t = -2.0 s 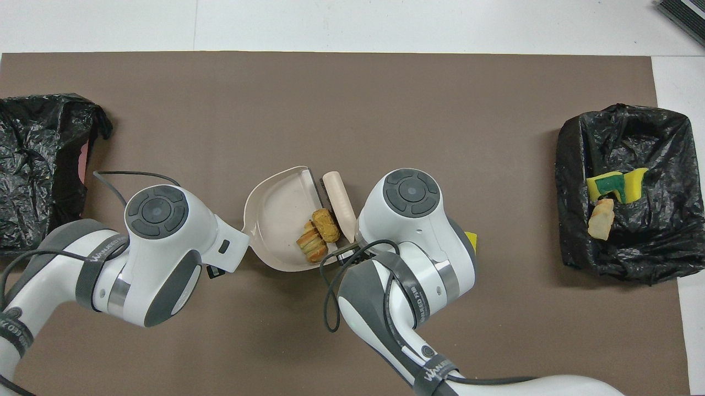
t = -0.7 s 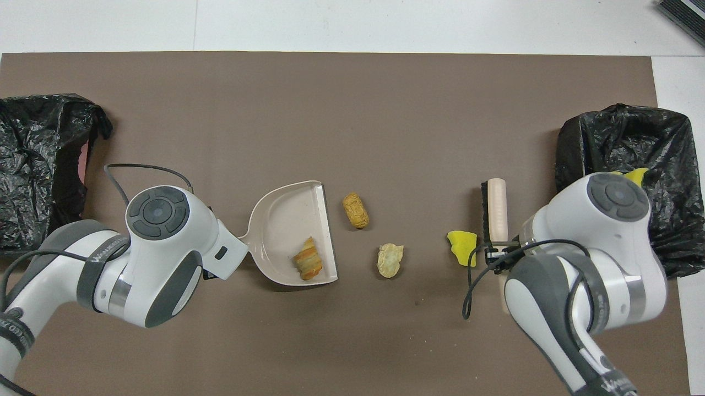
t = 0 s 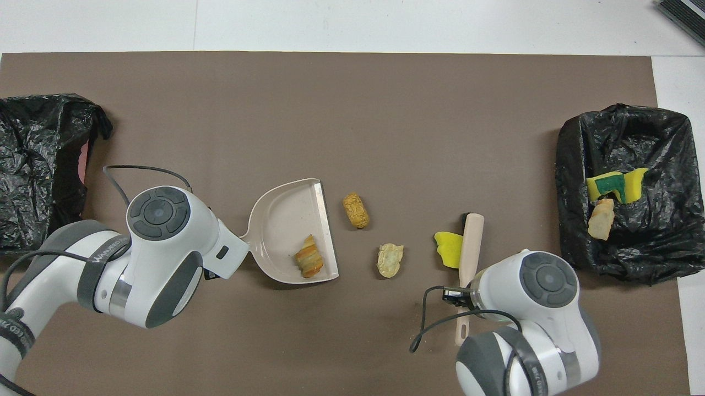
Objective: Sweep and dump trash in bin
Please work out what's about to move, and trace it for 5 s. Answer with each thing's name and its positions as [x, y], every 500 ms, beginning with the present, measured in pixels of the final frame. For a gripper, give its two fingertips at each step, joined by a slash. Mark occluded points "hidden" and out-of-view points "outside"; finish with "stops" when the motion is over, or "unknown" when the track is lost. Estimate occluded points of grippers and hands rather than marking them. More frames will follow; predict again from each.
beige dustpan: [282, 233] [282, 232] [282, 232] [282, 232] [279, 224] [276, 219] [275, 217] [274, 213] [271, 206] [248, 192] [176, 163]
beige hand brush: [467, 279] [424, 278] [363, 261] [304, 274] [335, 261] [365, 232] [349, 229] [335, 238] [346, 242] [349, 259] [333, 302]
striped croissant piece: [308, 257] [310, 256] [310, 255] [273, 246] [273, 239] [273, 235] [273, 233] [272, 229] [269, 222] [247, 208] [178, 182]
brown oval nugget: [356, 210] [356, 210] [336, 199] [323, 184] [321, 181] [319, 177] [306, 180] [292, 181] [285, 177] [258, 164] [181, 131]
pale bread piece: [390, 260] [387, 258] [341, 252] [288, 261] [292, 252] [291, 246] [289, 244] [287, 240] [285, 233] [265, 218] [199, 187]
yellow sponge piece: [448, 249] [412, 245] [356, 227] [291, 229] [307, 219] [311, 213] hidden hidden hidden [288, 195] [220, 157]
robot's left gripper: [217, 254]/[214, 241] [217, 254]/[215, 241] [217, 254]/[214, 241] [217, 254]/[214, 241] [217, 256]/[213, 243] [218, 256]/[212, 244] [218, 256]/[212, 244] [218, 256]/[212, 244] [221, 253]/[214, 241] [201, 240]/[192, 229] [124, 228]/[112, 218]
robot's right gripper: [471, 303]/[460, 301] [422, 303]/[411, 300] [359, 285]/[348, 280] [307, 302]/[295, 301] [339, 295]/[327, 295] [393, 252]/[382, 255] [370, 241]/[360, 246] [349, 257]/[340, 263] [376, 253]/[365, 259] [374, 286]/[362, 291] [342, 333]/[329, 335]

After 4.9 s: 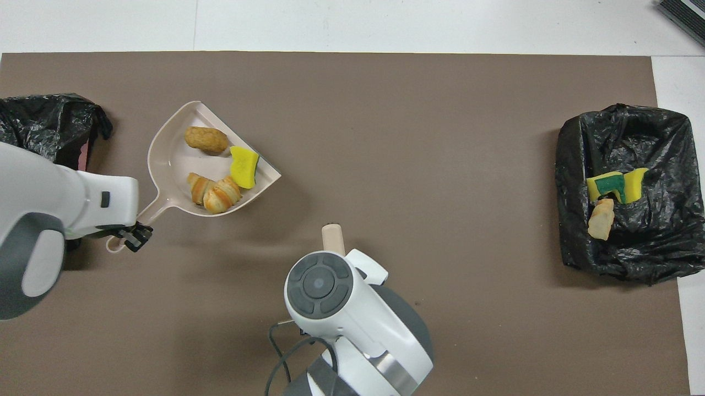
beige dustpan: [199, 169] [109, 148] [13, 153] [5, 175] hidden hidden hidden hidden [14, 130] [74, 93] [188, 75]
beige hand brush: [338, 295] [319, 320] [316, 326] stops
striped croissant piece: [201, 188] [112, 167] [7, 168] hidden hidden [1, 207] [5, 196] hidden hidden hidden hidden
brown oval nugget: [206, 139] [109, 114] [2, 114] hidden hidden [3, 159] [5, 154] [5, 148] hidden hidden hidden
pale bread piece: [221, 195] [135, 168] [30, 164] hidden hidden hidden hidden [10, 229] stops
yellow sponge piece: [243, 166] [152, 133] [41, 125] hidden hidden [16, 195] stops
robot's left gripper: [147, 231]/[136, 220] [60, 220]/[45, 212] outside outside outside outside outside outside outside outside [182, 141]/[165, 139]
robot's right gripper: [353, 325]/[340, 327] [328, 345]/[316, 346] [325, 350]/[312, 350] [339, 343]/[295, 345] [404, 301]/[350, 308] [542, 223]/[485, 233] [642, 197]/[582, 201] [676, 189]/[615, 191] stops

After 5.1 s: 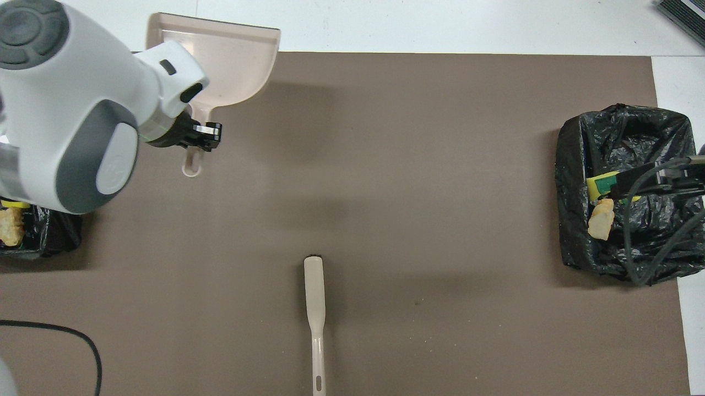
beige dustpan: [210, 73] [271, 92] [314, 118] [319, 124] stops
robot's left gripper: [207, 145]/[190, 143] [306, 155]/[291, 155] [321, 176]/[307, 176] [325, 171]/[309, 171] [302, 143]/[261, 150] [220, 132]/[174, 140] [134, 149]/[79, 153] [83, 183]/[19, 186] [68, 192]/[2, 195] [51, 193]/outside [49, 193]/outside

